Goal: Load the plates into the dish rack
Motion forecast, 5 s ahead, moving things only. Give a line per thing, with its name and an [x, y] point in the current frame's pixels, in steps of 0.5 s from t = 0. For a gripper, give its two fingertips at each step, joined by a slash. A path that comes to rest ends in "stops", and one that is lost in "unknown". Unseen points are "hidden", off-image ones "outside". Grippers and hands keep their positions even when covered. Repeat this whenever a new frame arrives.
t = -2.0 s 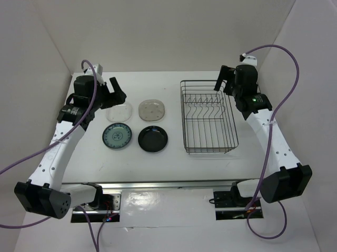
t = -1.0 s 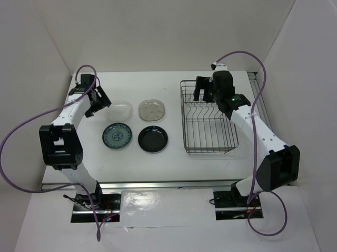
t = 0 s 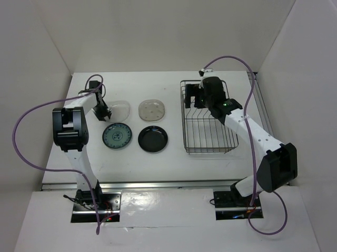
clear glass plate: [117, 111] [118, 109] [137, 99] [149, 97] [149, 95] [151, 93] [168, 82] hidden hidden hidden [192, 104]
robot's left gripper: [105, 120]/[108, 118] [106, 114]/[106, 114] [125, 86]/[125, 86] [135, 96]/[135, 96] [134, 95]/[134, 95] [133, 97]/[134, 97] [118, 98]/[132, 93] [116, 100]/[130, 94] [116, 101]/[131, 95] [117, 101]/[132, 95] [119, 102]/[133, 96]
robot's right gripper: [185, 100]/[203, 99] [185, 102]/[202, 100] [162, 98]/[176, 92] [152, 97]/[164, 90] [153, 97]/[161, 93] [157, 94]/[158, 93] [204, 85]/[206, 85] [211, 95]/[213, 96] [205, 95]/[207, 95] [200, 99]/[202, 99] [192, 96]/[205, 97]

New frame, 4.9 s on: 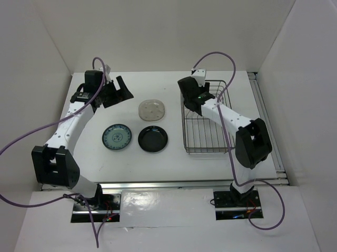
smoky glass plate: [152, 110] [152, 110] [152, 110] [153, 109] [150, 105] [160, 101] [168, 100] [188, 93] [218, 86] [209, 94] [203, 98]
robot's left gripper: [118, 102]/[132, 96] [129, 111]/[142, 106] [136, 115]/[148, 113] [141, 111]/[141, 111] [138, 107]/[138, 107] [148, 97]/[148, 97] [151, 97]/[151, 97] [134, 94]/[149, 91] [128, 96]/[144, 93] stops
robot's right gripper: [193, 96]/[205, 97] [193, 91]/[209, 93] [195, 94]/[212, 96] [196, 93]/[213, 95] [184, 97]/[200, 95] [171, 97]/[183, 92] [173, 96]/[173, 96] [200, 87]/[202, 87] [228, 86]/[230, 86] [217, 93]/[219, 93] [213, 95]/[214, 95]

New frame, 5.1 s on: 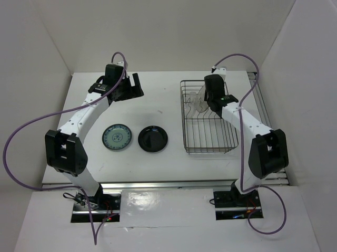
smoky glass plate: [202, 98] [199, 103] [197, 105] stops
black plate: [153, 139] [153, 139] [153, 139] [153, 139] [153, 139] [153, 139] [153, 139] [159, 137] [161, 135] [156, 127] [160, 118]
robot's left gripper: [127, 97]/[143, 94] [127, 98]/[143, 95] [130, 100]/[146, 98] [129, 128]/[145, 123] [133, 156]/[146, 145] [139, 156]/[148, 144] [146, 153]/[154, 141] [153, 150]/[156, 144] [157, 147]/[157, 147] [145, 130]/[145, 130] [147, 123]/[147, 123]
robot's right gripper: [210, 94]/[216, 95] [207, 92]/[225, 94] [208, 84]/[227, 87] [205, 82]/[224, 84] [195, 91]/[213, 91] [192, 92]/[209, 91] [191, 92]/[208, 91] [190, 92]/[207, 91] [190, 91]/[208, 90] [184, 95]/[199, 91] [171, 113]/[180, 101]

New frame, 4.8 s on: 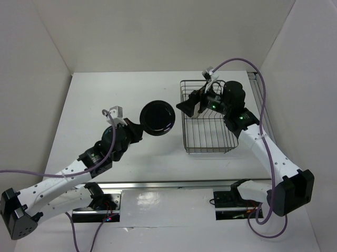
black plate: [157, 118] [165, 118] [167, 119] [166, 120] [187, 104] [216, 88] [213, 92] [204, 101] [203, 104] stops
robot's left gripper: [143, 125]/[143, 125] [151, 122]/[151, 122] [152, 123]/[152, 123] [150, 123]/[150, 123] [143, 121]/[159, 121] [136, 121]/[154, 120] [133, 123]/[151, 121] [131, 123]/[149, 121] [118, 129]/[134, 120] [103, 162]/[114, 148] [107, 157]/[116, 143]
robot's right gripper: [177, 105]/[188, 95] [165, 123]/[170, 114] [165, 122]/[172, 109] [170, 114]/[171, 113] [186, 98]/[187, 97] [230, 87]/[232, 87] [218, 91]/[219, 91] [214, 93]/[216, 93] [208, 92]/[221, 93] [216, 74]/[234, 77] [207, 77]/[224, 78]

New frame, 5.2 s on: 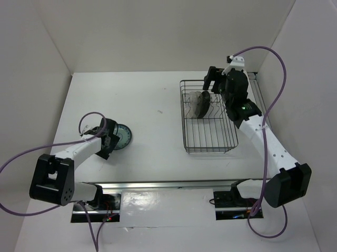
blue patterned plate: [117, 137] [124, 131] [137, 117] [152, 120] [153, 118] [167, 108] [218, 79] [220, 86] [217, 90] [214, 94] [212, 97]
robot's left gripper: [108, 155]/[115, 143] [114, 140]/[114, 140] [121, 125]/[121, 125] [138, 123]/[138, 123] [138, 120]/[138, 120] [136, 116]/[140, 115] [138, 123]/[141, 122] [139, 123]/[143, 122] stops
robot's right gripper: [205, 77]/[223, 79] [210, 75]/[228, 77] [181, 89]/[194, 83] [158, 110]/[166, 99] [159, 113]/[162, 108] [168, 102]/[168, 101] [229, 79]/[230, 79] [229, 85]/[230, 86] [227, 89]/[227, 89] [223, 93]/[223, 93] [219, 94]/[222, 94]

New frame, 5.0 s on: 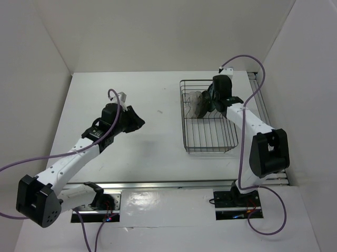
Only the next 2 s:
blue patterned plate: [212, 98] [208, 104] stops
robot's left gripper: [140, 122]/[144, 121] [139, 122]/[144, 121] [130, 114]/[146, 110] [98, 119]/[118, 115] [96, 123]/[116, 118]
robot's right gripper: [219, 94]/[223, 94] [215, 94]/[229, 96] [224, 82]/[245, 87] [247, 101]/[269, 110] [238, 104]/[261, 111]

